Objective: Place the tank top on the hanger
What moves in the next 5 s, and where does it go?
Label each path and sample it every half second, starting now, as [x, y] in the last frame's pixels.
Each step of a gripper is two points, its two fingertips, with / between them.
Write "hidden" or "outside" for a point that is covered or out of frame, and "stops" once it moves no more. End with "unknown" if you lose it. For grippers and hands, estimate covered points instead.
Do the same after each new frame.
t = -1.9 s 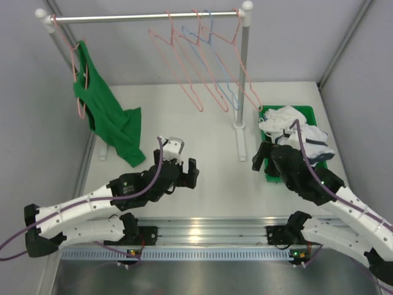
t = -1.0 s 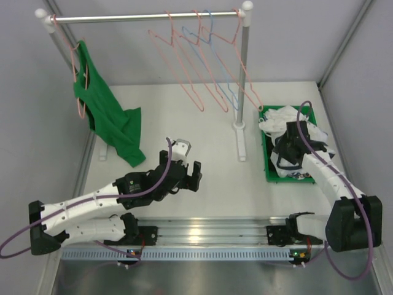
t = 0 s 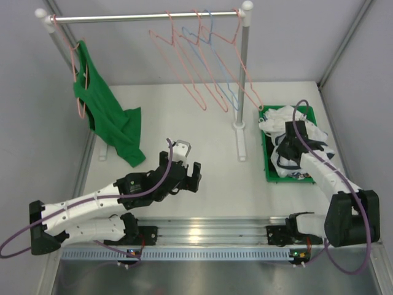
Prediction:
white tank top with navy trim: [301, 151] [298, 148] [289, 143] [282, 149] [280, 153] [279, 154] [275, 155] [268, 151] [267, 151] [265, 151] [258, 149]
robot's left gripper: [179, 168]/[200, 176] [183, 167]/[205, 175] [206, 147]/[228, 156] [227, 131]/[245, 141] [241, 140]/[252, 152] [248, 149]/[248, 149] [236, 149]/[236, 149] [218, 150]/[218, 150] [214, 148]/[214, 148] [212, 149]/[212, 149] [208, 144]/[208, 144]
robot's right gripper: [282, 152]/[282, 152] [284, 133]/[285, 133] [269, 127]/[269, 127] [253, 142]/[254, 142] [247, 146]/[248, 146] [246, 145]/[246, 145] [250, 149]/[262, 150] [264, 172]/[283, 177] [268, 168]/[287, 175] [274, 170]/[280, 172] [283, 144]/[284, 144]

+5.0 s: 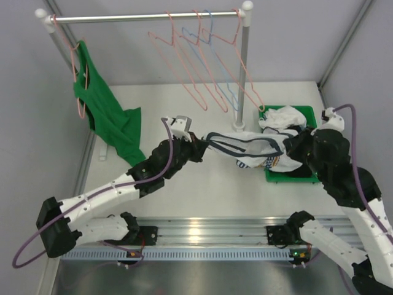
white tank top with navy trim: [258, 149] [245, 146] [212, 140] [211, 137] [213, 162] [214, 179] [210, 180] stops
robot's left gripper: [207, 142]/[207, 142] [195, 133]/[195, 133] [171, 101]/[171, 101] [164, 98]/[164, 98] [183, 148]/[183, 148] [190, 180]/[194, 181] [181, 169]/[190, 170] [171, 137]/[183, 136] [169, 73]/[187, 67] [168, 66]/[185, 63] [169, 70]/[181, 68]
robot's right gripper: [286, 140]/[286, 140] [291, 120]/[292, 120] [282, 92]/[282, 92] [268, 78]/[268, 78] [253, 144]/[254, 144] [246, 177]/[246, 177] [243, 167]/[247, 168] [242, 165]/[249, 167] [242, 164]/[249, 167] [242, 165]/[249, 168] [242, 168]/[249, 170]

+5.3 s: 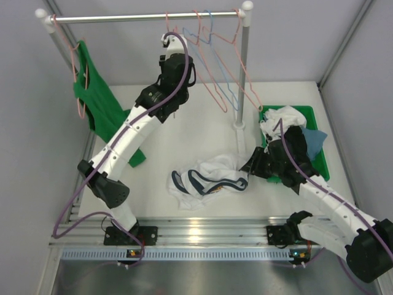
pink wire hanger: [173, 64] [167, 63] [160, 61] [152, 56] [149, 63] [154, 89] [168, 128] [181, 153] [188, 166] [192, 173] [194, 177]
robot's left gripper: [169, 73]/[177, 72] [163, 70]/[166, 70] [161, 70]/[161, 70] [150, 59]/[151, 59] [149, 67]/[150, 67] [147, 96]/[148, 96] [162, 140]/[163, 140] [171, 155]/[172, 156] [178, 168]/[178, 169] [182, 175]/[182, 175] [183, 179]/[184, 180]
robot's right gripper: [242, 168]/[249, 170] [242, 168]/[248, 170] [242, 168]/[248, 170] [243, 168]/[249, 170] [243, 169]/[249, 171] [243, 169]/[250, 171] [251, 170]/[261, 171] [242, 183]/[254, 181] [246, 186]/[254, 184] [242, 184]/[250, 182] [242, 186]/[249, 184]

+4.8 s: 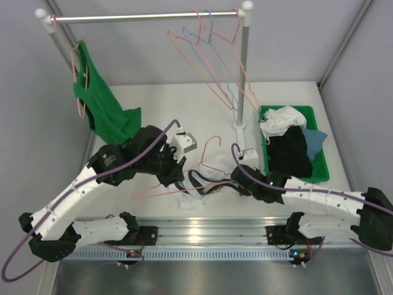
pink wire hanger: [194, 176] [195, 178] [198, 184] [202, 182] [207, 180] [212, 178] [214, 177] [218, 177] [222, 177] stops
robot's left gripper: [183, 178]/[183, 179] [184, 181]/[184, 182] [187, 185]/[187, 186] [194, 183]/[195, 184] [204, 183]/[204, 184] [210, 181]/[210, 182] [214, 181]/[214, 181] [218, 180]/[218, 180] [220, 181]/[220, 181] stops
robot's right gripper: [241, 186]/[250, 184] [244, 185]/[247, 185] [243, 179]/[245, 179] [241, 176]/[243, 175] [238, 167]/[239, 167] [236, 161]/[238, 161] [238, 160]/[248, 160] [241, 159]/[253, 158] [226, 164]/[238, 159] [222, 160]/[231, 156] [226, 155]/[227, 155]

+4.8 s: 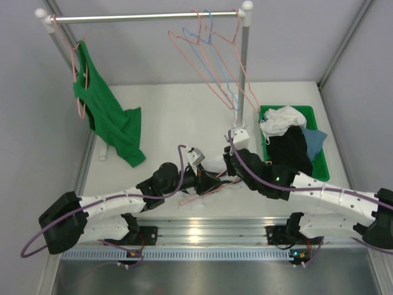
pink wire hanger: [224, 176] [225, 174] [227, 171] [228, 172] [228, 173] [228, 173] [228, 172] [229, 169] [232, 168] stops
robot's left gripper: [220, 180]/[221, 181] [218, 174]/[221, 177] [208, 168]/[216, 173] [187, 162]/[197, 165] [186, 170]/[196, 173] [188, 173]/[196, 175] [191, 174]/[191, 174] [184, 177]/[184, 177] [180, 179]/[180, 179] [181, 179]/[181, 179] [191, 168]/[191, 168]
robot's right gripper: [225, 157]/[227, 157] [225, 154]/[226, 154] [228, 153]/[228, 153] [229, 154]/[230, 154] [229, 154]/[230, 154] [229, 155]/[230, 154] [230, 154]/[231, 154] [233, 152]/[234, 151] [239, 150]/[239, 150] [242, 149]/[243, 149] [240, 147]/[241, 147]

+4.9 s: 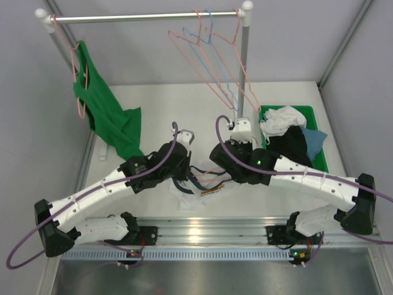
pink wire hanger: [233, 168] [227, 166] [221, 164] [219, 164] [220, 164] [220, 164] stops
robot's left gripper: [189, 170]/[189, 170] [194, 164]/[194, 164] [195, 163]/[195, 163] [194, 159]/[202, 162] [188, 160]/[197, 166] [192, 167]/[198, 173] [196, 168]/[201, 173] [192, 164]/[201, 174] [197, 170]/[201, 175] [204, 177]/[204, 178] [201, 176]/[201, 176]
robot's right gripper: [241, 148]/[242, 148] [233, 147]/[234, 147] [227, 144]/[228, 144] [225, 144]/[226, 144] [226, 144]/[227, 144] [226, 144]/[227, 144] [226, 145]/[227, 144] [225, 145]/[226, 145] [225, 145]/[226, 145] [226, 144]/[227, 143] [219, 143]/[225, 142]

